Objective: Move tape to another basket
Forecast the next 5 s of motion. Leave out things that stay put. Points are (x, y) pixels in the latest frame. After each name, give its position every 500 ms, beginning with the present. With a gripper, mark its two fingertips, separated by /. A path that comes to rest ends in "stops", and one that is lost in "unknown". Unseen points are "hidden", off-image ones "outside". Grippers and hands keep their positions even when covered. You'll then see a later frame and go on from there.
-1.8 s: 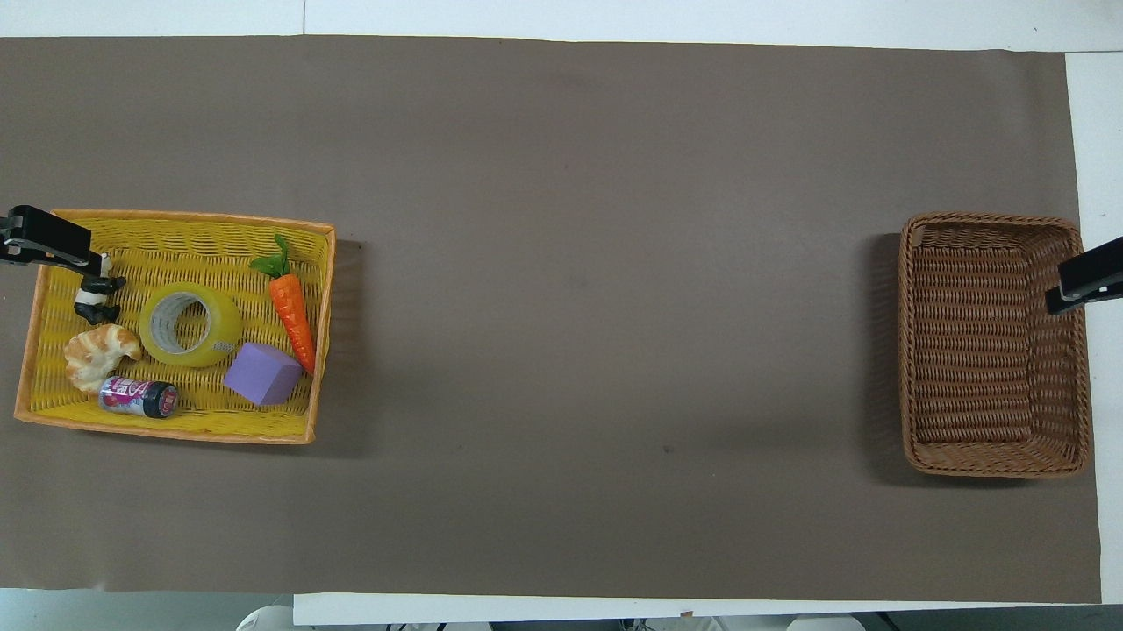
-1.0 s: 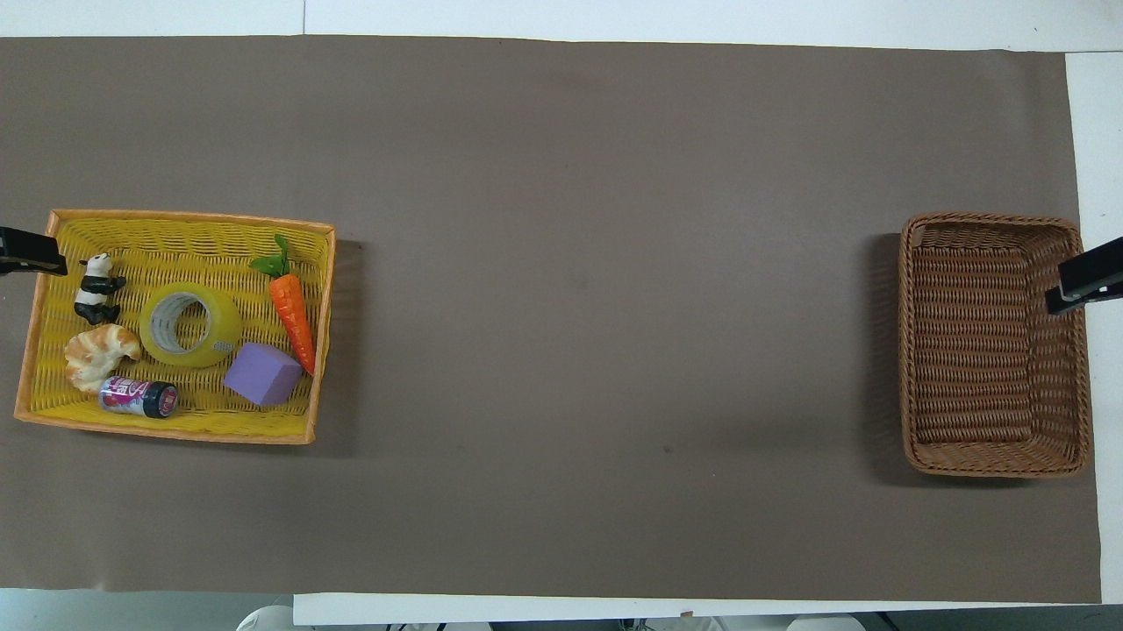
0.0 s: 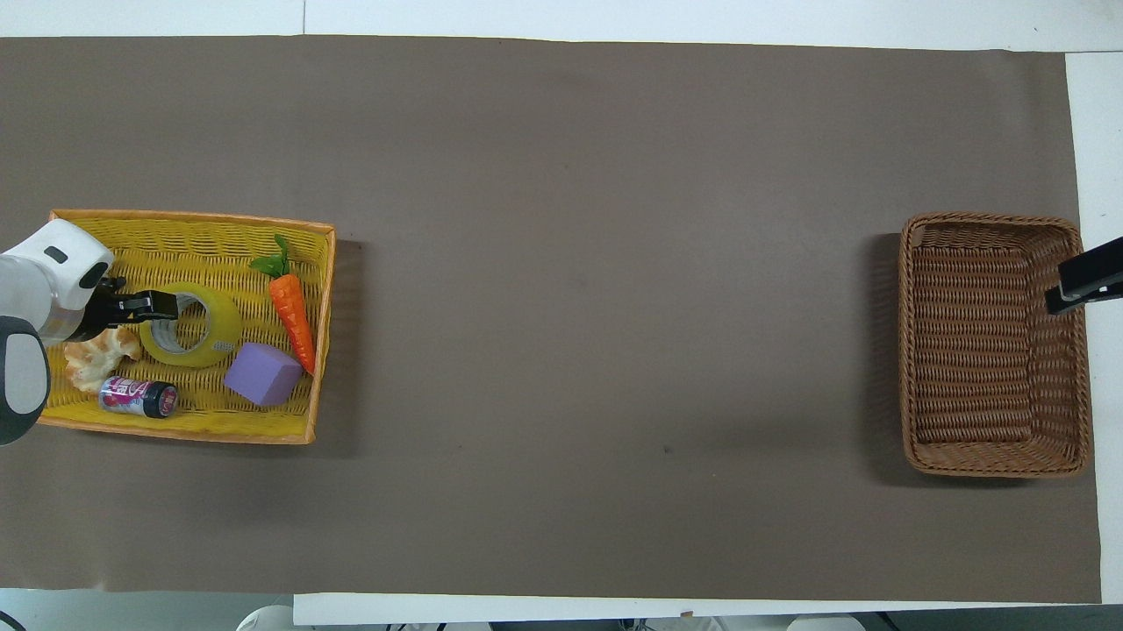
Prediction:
yellow tape roll: (190, 324) (190, 324) (195, 324) (181, 309) (310, 227) (458, 271) (449, 259) stops
robot's left gripper: (168, 310)/(109, 319) (181, 327)/(130, 332) (191, 335)/(155, 337) (166, 312)/(150, 310) (282, 230)/(267, 232) (441, 278)/(426, 280) (426, 265)/(411, 267) stops
robot's right gripper: outside/(1054, 304) outside/(1055, 304) outside/(1055, 304) outside/(1054, 304) outside/(1055, 304) outside/(1055, 304) (1083, 294)/(1002, 296) (830, 230)/(795, 215) (582, 229)/(540, 205) (517, 249)/(478, 220) (489, 268)/(449, 241)

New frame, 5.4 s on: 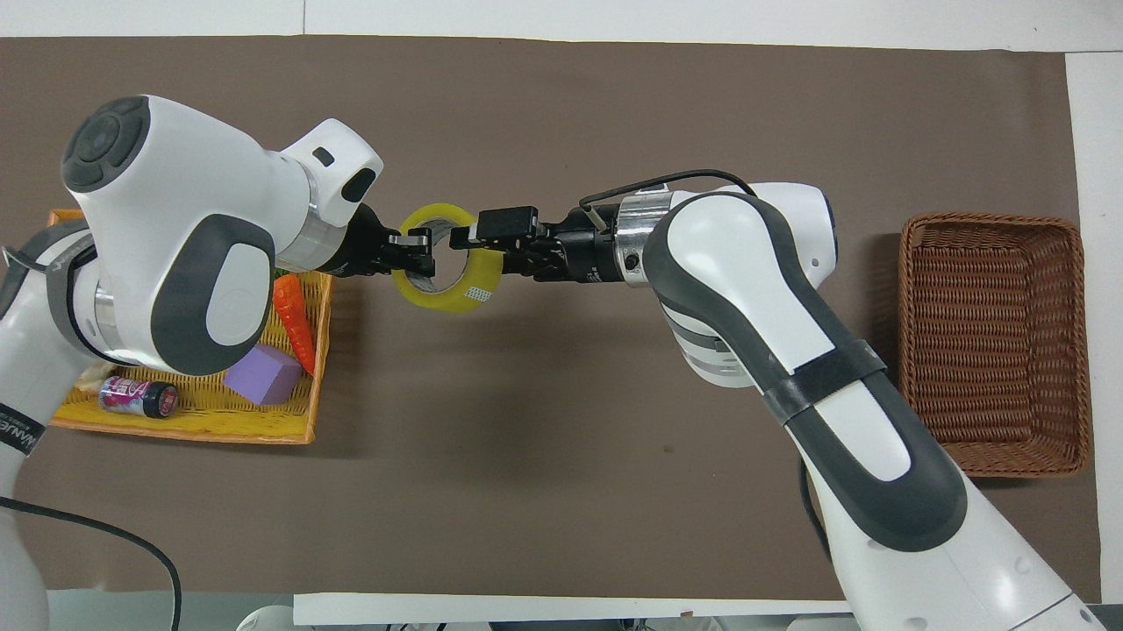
yellow tape roll: (447, 258) (447, 262) (455, 264) (545, 257) (819, 270) (987, 325) (996, 346) (979, 352) stops
robot's left gripper: (427, 265)/(412, 267) (428, 268)/(412, 270) (432, 235)/(390, 241) (95, 155)/(15, 178) outside outside outside outside (22, 239)/outside (44, 248)/outside (45, 263)/outside
robot's right gripper: (491, 263)/(455, 239) (484, 263)/(460, 250) (485, 268)/(462, 256) (558, 251)/(535, 242) (869, 263)/(863, 254) (1038, 326)/(1035, 326) (1018, 339)/(1014, 344) (1004, 339)/(999, 347) (1058, 289)/(1029, 316) (1096, 271)/(1023, 294) outside/(1071, 273)

